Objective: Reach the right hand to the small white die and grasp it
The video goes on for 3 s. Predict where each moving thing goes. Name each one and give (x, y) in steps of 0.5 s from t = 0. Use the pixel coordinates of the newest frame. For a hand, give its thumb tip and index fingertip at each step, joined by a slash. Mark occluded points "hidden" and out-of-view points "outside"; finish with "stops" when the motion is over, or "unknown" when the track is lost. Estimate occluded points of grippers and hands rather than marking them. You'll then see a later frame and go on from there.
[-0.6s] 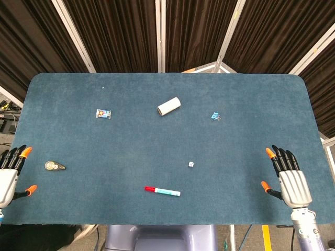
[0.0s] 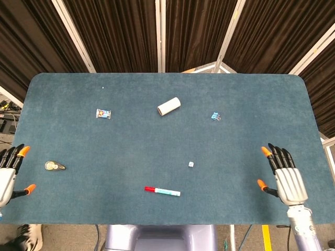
right robot hand: (258, 180)/(262, 147) (219, 171)/(219, 152) (200, 169)/(199, 154) (194, 169)/(194, 156) (192, 168)/(192, 158) (191, 166)/(191, 160) (191, 164)/(190, 157)

